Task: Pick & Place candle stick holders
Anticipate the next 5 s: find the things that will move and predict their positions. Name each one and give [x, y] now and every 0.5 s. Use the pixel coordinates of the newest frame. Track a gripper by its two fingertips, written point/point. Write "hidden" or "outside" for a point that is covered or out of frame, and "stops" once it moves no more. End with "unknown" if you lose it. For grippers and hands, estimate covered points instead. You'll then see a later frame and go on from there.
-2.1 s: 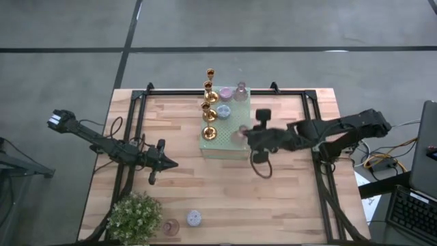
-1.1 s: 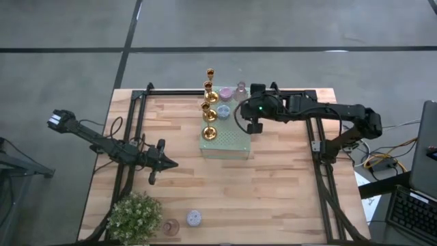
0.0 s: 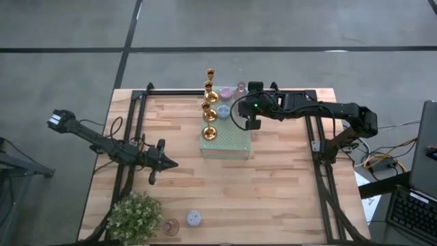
robot's right gripper: [242, 104]/[242, 104] [242, 104]/[242, 103] [241, 104]/[241, 103] [241, 107]/[241, 103] [240, 115]/[242, 106] [232, 165]/[230, 153] [216, 208]/[209, 189] [205, 214]/[199, 196] [203, 223]/[195, 205] [200, 230]/[191, 214] [200, 234]/[190, 218]

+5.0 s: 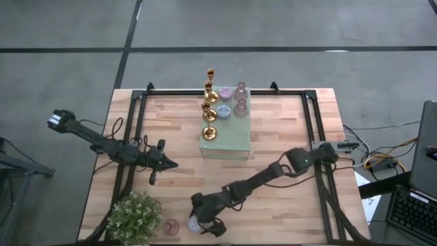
lavender round candle holder: [195, 223] [195, 224] [196, 225] [206, 215] [220, 197] [233, 175] [235, 138] [228, 127] stops
robot's right gripper: [200, 234]/[190, 218] [197, 234]/[188, 219] [198, 233]/[190, 221] [200, 235]/[191, 223] [216, 220]/[206, 206] [235, 183]/[229, 167] [232, 142]/[235, 129] [223, 132]/[226, 120] stops

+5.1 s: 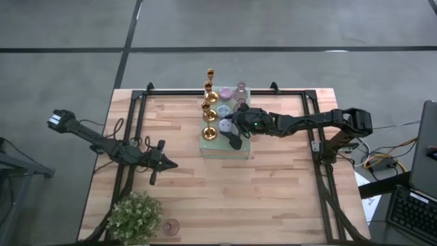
robot's left gripper: [177, 166]/[177, 166] [177, 166]/[177, 166] [178, 161]/[178, 161] [175, 156]/[175, 156] [182, 158]/[182, 160] [191, 183]/[192, 190] [190, 206]/[190, 213] [175, 221]/[176, 229] [167, 222]/[168, 229] [169, 225]/[169, 229] [173, 225]/[173, 226]
robot's right gripper: [220, 132]/[225, 118] [229, 142]/[232, 126] [240, 176]/[237, 162] [238, 181]/[238, 181] stops

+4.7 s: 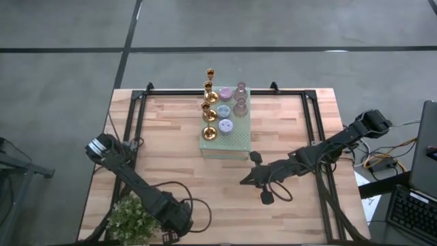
robot's left gripper: [170, 225]/[170, 228] [179, 221]/[179, 222] [200, 201]/[200, 202] [218, 185]/[218, 186] [231, 186]/[232, 187] [236, 182]/[237, 183] [239, 181]/[240, 184] [238, 182]/[239, 186] [235, 188]/[235, 188] [213, 186]/[213, 186] [192, 173]/[192, 174]
robot's right gripper: [240, 183]/[240, 183] [240, 183]/[240, 183] [245, 189]/[245, 189] [248, 193]/[248, 193] [248, 192]/[248, 192] [255, 196]/[255, 196] [256, 193]/[256, 193] [258, 192]/[258, 192] [259, 191]/[259, 191] [257, 191]/[257, 188] [259, 190]/[257, 178]

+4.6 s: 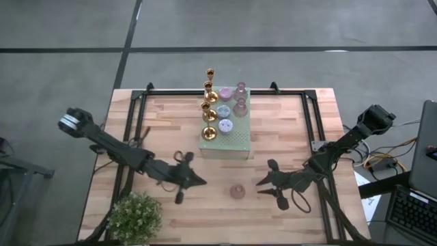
robot's left gripper: [208, 183]/[208, 183] [189, 172]/[189, 172] [178, 165]/[178, 165] [171, 159]/[171, 159] stops
robot's right gripper: [257, 192]/[256, 186] [259, 189]/[258, 176] [259, 188]/[258, 176] [252, 194]/[251, 181] [248, 197]/[247, 184] [240, 198]/[240, 185] [237, 195]/[237, 182] [235, 194]/[235, 183] stops

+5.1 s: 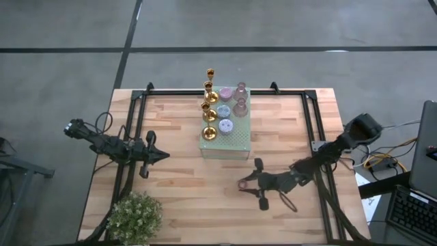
pink glass candle holder: [242, 186] [247, 165] [253, 144] [255, 127] [246, 125] [242, 126] [242, 125] stops
robot's right gripper: [239, 189]/[238, 183] [253, 167]/[253, 160] [260, 142]/[261, 135] [254, 124]/[256, 117] [243, 123]/[244, 117] [238, 125]/[240, 119] [239, 122]/[241, 116] [239, 122]/[242, 116] [237, 123]/[240, 117] [235, 124]/[237, 118] [234, 124]/[238, 115]

